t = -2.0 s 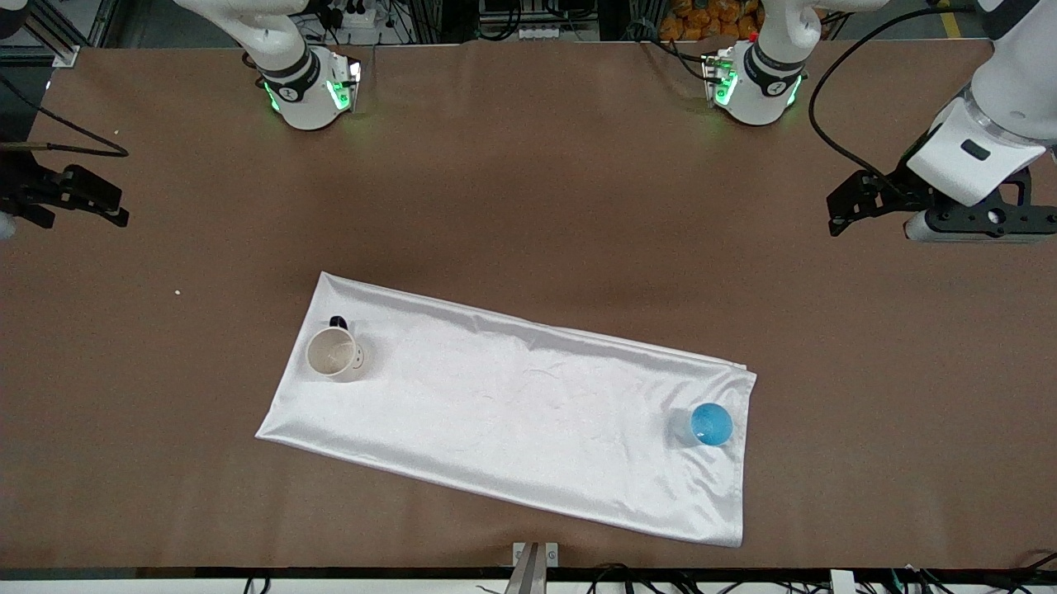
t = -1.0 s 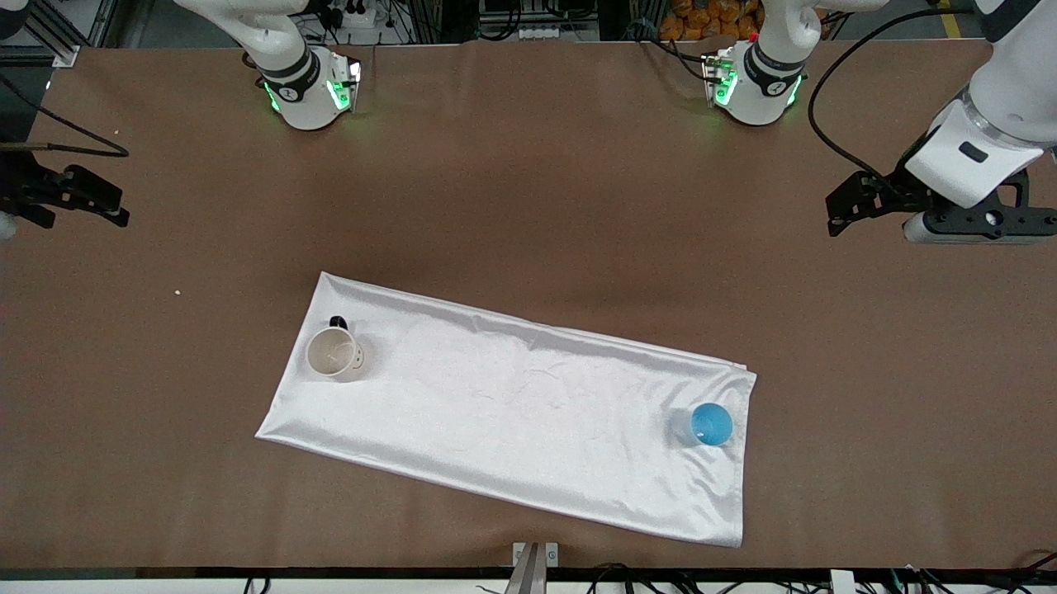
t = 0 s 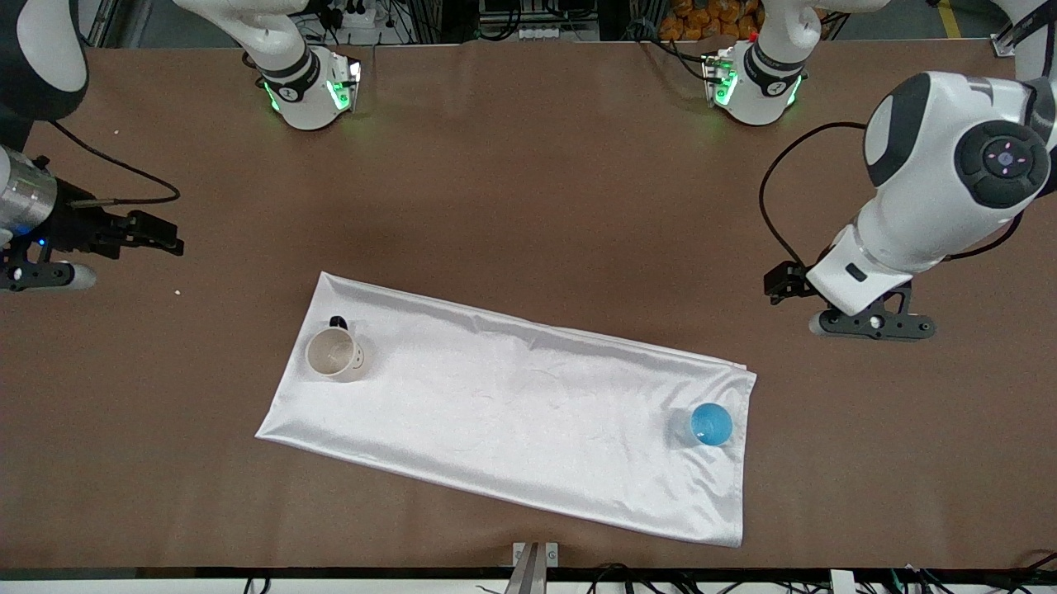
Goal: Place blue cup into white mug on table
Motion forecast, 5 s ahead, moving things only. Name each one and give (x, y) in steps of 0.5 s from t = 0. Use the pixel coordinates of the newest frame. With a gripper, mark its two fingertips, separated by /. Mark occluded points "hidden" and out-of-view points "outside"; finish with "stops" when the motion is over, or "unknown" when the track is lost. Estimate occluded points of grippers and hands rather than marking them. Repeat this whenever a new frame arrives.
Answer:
white mug: (337, 353) (337, 353) (337, 353) (337, 353) (337, 353) (337, 353) (337, 356) (332, 365) (330, 368) (372, 358) (439, 325)
blue cup: (707, 424) (707, 424) (707, 424) (707, 424) (707, 424) (707, 424) hidden hidden hidden hidden (743, 419)
robot's left gripper: (773, 301)/(834, 305) (755, 331)/(796, 341) (757, 368)/(771, 372) (733, 398)/(757, 406) (694, 411)/(716, 420) (684, 412)/(706, 421) (678, 412)/(698, 420) (677, 411)/(697, 419) (694, 419)/(696, 420) (697, 425)/(699, 426) (726, 409)/(728, 410)
robot's right gripper: (122, 253)/(180, 249) (194, 282)/(245, 286) (259, 287)/(306, 293) (304, 293)/(347, 303) (322, 308)/(362, 320) (324, 320)/(363, 333) (326, 326)/(364, 339) (337, 333)/(358, 341) (344, 336)/(352, 339) (386, 324)/(394, 327) (455, 292)/(463, 295)

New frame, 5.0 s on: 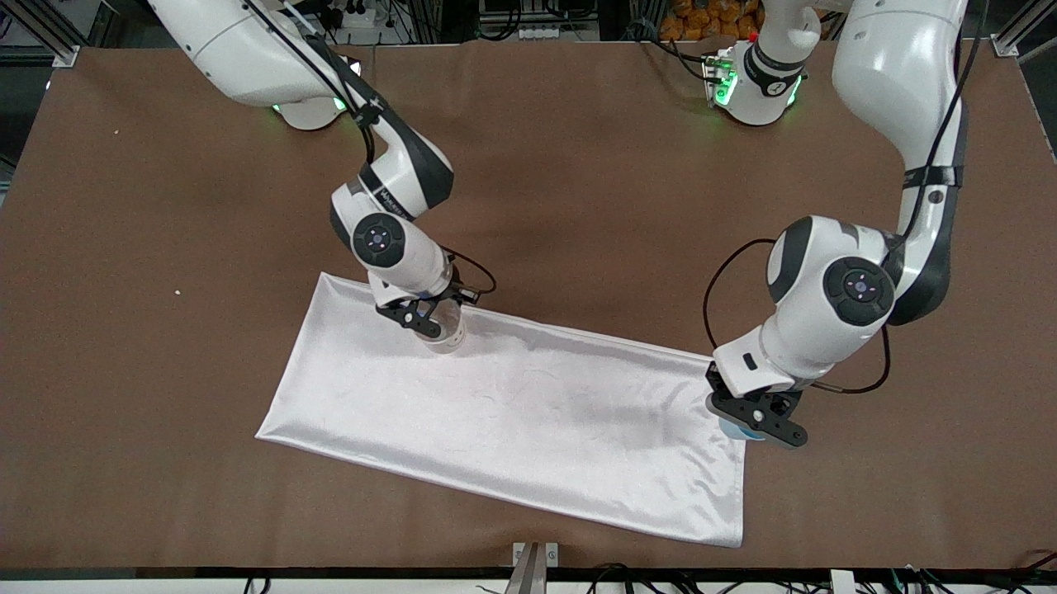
white mug: (439, 325) (491, 282) (533, 257) stops
blue cup: (743, 419) (789, 338) (814, 257) (811, 246) (802, 243) (758, 237) (703, 241) (623, 244) (570, 242) (541, 238) (523, 237)
robot's left gripper: (726, 409)/(728, 410) (769, 331)/(772, 332) (790, 248)/(792, 249) (788, 236)/(790, 237) (782, 233)/(784, 234) (731, 223)/(733, 224) (684, 227)/(686, 228) (597, 230)/(598, 231) (531, 219)/(533, 220) (510, 226)/(512, 227) (501, 225)/(502, 226)
robot's right gripper: (455, 292)/(463, 295) (504, 250)/(512, 254) (541, 228)/(549, 231) (540, 229)/(558, 236) (540, 215)/(579, 230) (535, 227)/(578, 244) (443, 291)/(490, 303) (317, 346)/(368, 347) (243, 309)/(297, 307) (162, 245)/(221, 246) (118, 243)/(182, 244)

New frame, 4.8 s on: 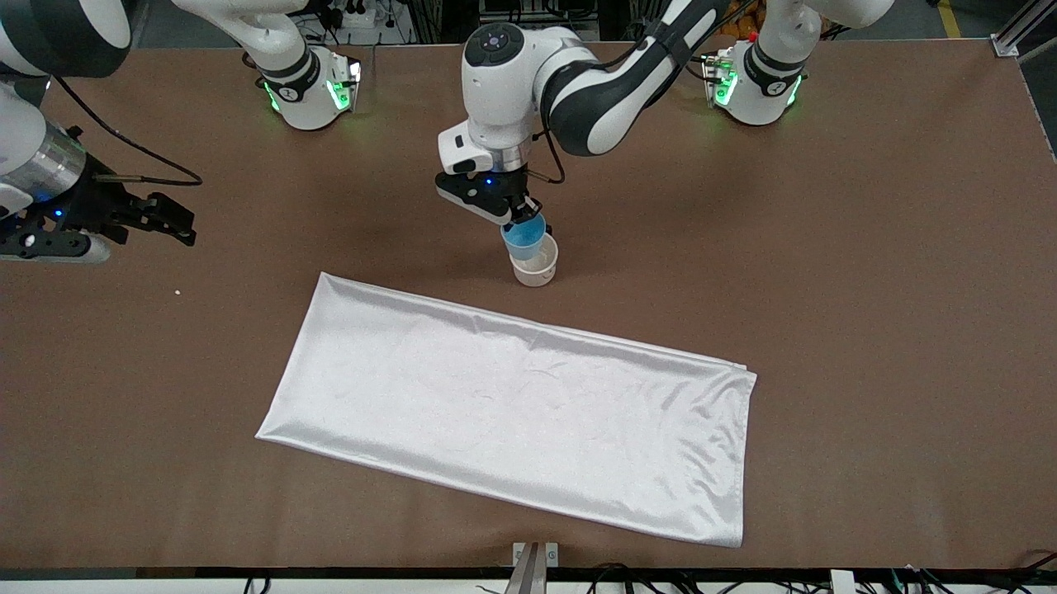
robot's left gripper: (504, 226)/(505, 226) (502, 227)/(503, 228) (506, 227)/(507, 228) (508, 229)/(509, 229) (511, 229)/(512, 230) (516, 236)/(517, 237) (516, 237)/(518, 238) (514, 238)/(518, 240) (501, 228)/(529, 249) (521, 218)/(563, 239) (600, 210)/(656, 222)
robot's right gripper: (128, 238)/(190, 240) (111, 251)/(176, 251) (96, 260)/(163, 260) (90, 255)/(157, 255) (90, 254)/(157, 253) (91, 253)/(157, 253) (91, 253)/(157, 253) (91, 253)/(158, 253) (93, 254)/(159, 253) (96, 255)/(162, 254) (101, 256)/(166, 255)

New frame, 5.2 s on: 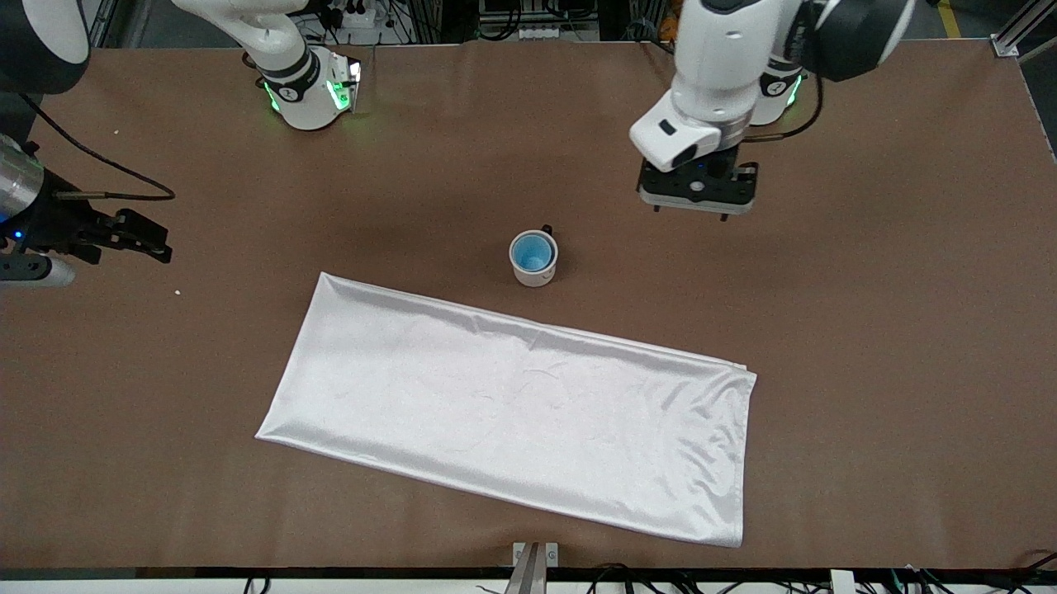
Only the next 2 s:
robot's left gripper: (659, 209)/(720, 217) (764, 245)/(828, 242) (783, 252)/(848, 252) (785, 252)/(850, 252) (813, 244)/(880, 246)
robot's right gripper: (101, 257)/(166, 256) (98, 257)/(163, 257) (67, 254)/(132, 258) stops

